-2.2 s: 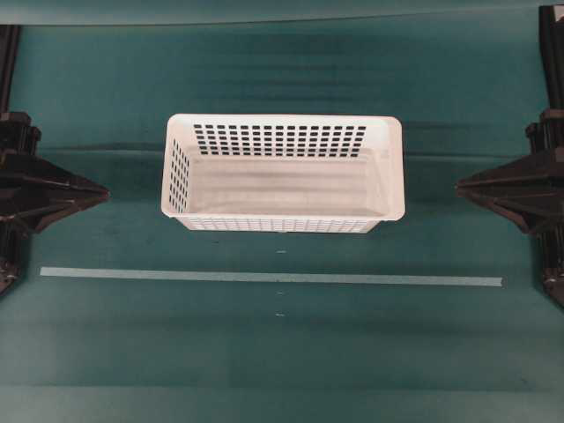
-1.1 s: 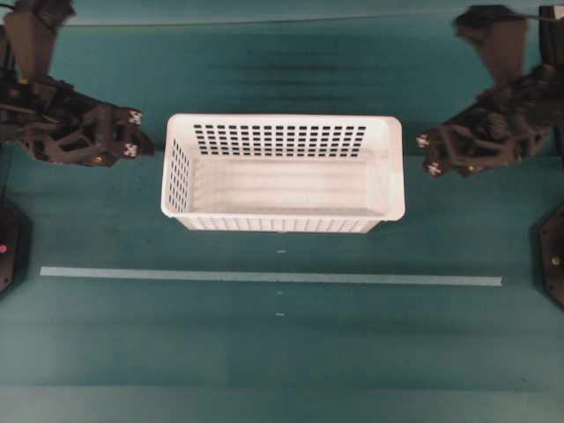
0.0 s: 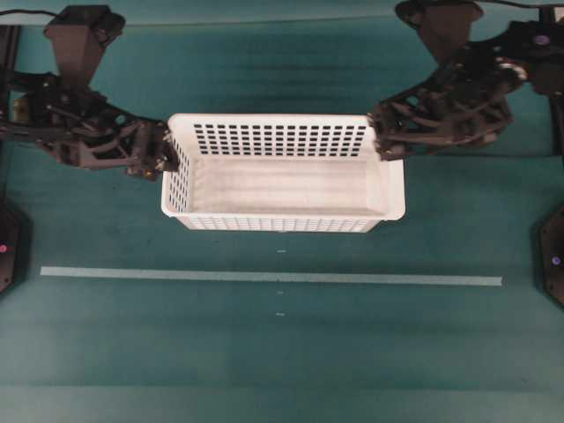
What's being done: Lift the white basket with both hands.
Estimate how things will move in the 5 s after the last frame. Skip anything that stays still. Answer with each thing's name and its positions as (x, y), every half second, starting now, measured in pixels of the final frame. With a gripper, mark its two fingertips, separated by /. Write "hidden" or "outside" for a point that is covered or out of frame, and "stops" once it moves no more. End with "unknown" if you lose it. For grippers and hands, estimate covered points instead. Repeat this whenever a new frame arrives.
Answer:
white perforated basket: (283, 173) (283, 173) (283, 173) (284, 172) (284, 179) (285, 211) (285, 233) (285, 249) (285, 257) stops
robot's left gripper: (142, 154)/(195, 162) (167, 179)/(218, 188) (186, 181)/(225, 187) (201, 183)/(208, 184) (196, 188)/(204, 189) (196, 227)/(204, 228) (195, 252)/(202, 253) (194, 263)/(201, 265) (193, 272)/(201, 273) (192, 274)/(199, 275) (176, 265)/(226, 279)
robot's right gripper: (370, 155)/(429, 145) (347, 174)/(403, 166) (353, 179)/(390, 179) (367, 178)/(379, 179) (370, 186)/(382, 186) (372, 222)/(384, 221) (374, 250)/(386, 249) (373, 261)/(385, 259) (371, 267)/(383, 266) (367, 267)/(380, 266) (342, 275)/(399, 270)

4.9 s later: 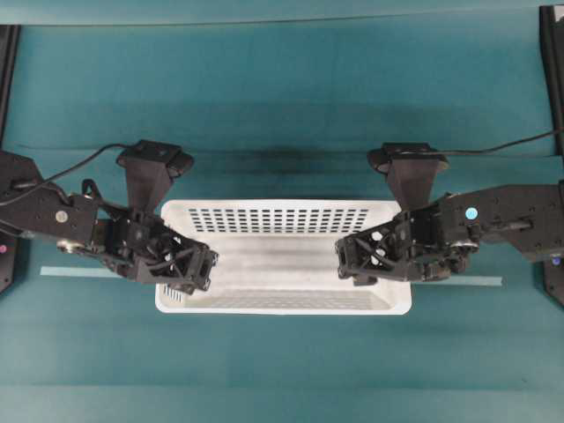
robot's left gripper: (181, 266)/(221, 278) (169, 260)/(218, 275) (134, 225)/(159, 246) (132, 211)/(139, 250) (147, 181)/(128, 254) (118, 165)/(92, 247) (118, 164)/(92, 248) (119, 165)/(93, 248) (119, 167)/(94, 250) (121, 172)/(98, 253) (123, 173)/(100, 254)
robot's right gripper: (345, 275)/(396, 270) (356, 267)/(415, 262) (359, 234)/(401, 217) (376, 220)/(392, 176) (383, 221)/(383, 152) (459, 236)/(444, 145) (474, 234)/(457, 141) (471, 236)/(455, 145) (470, 237)/(454, 146) (469, 238)/(453, 148) (466, 243)/(452, 155)

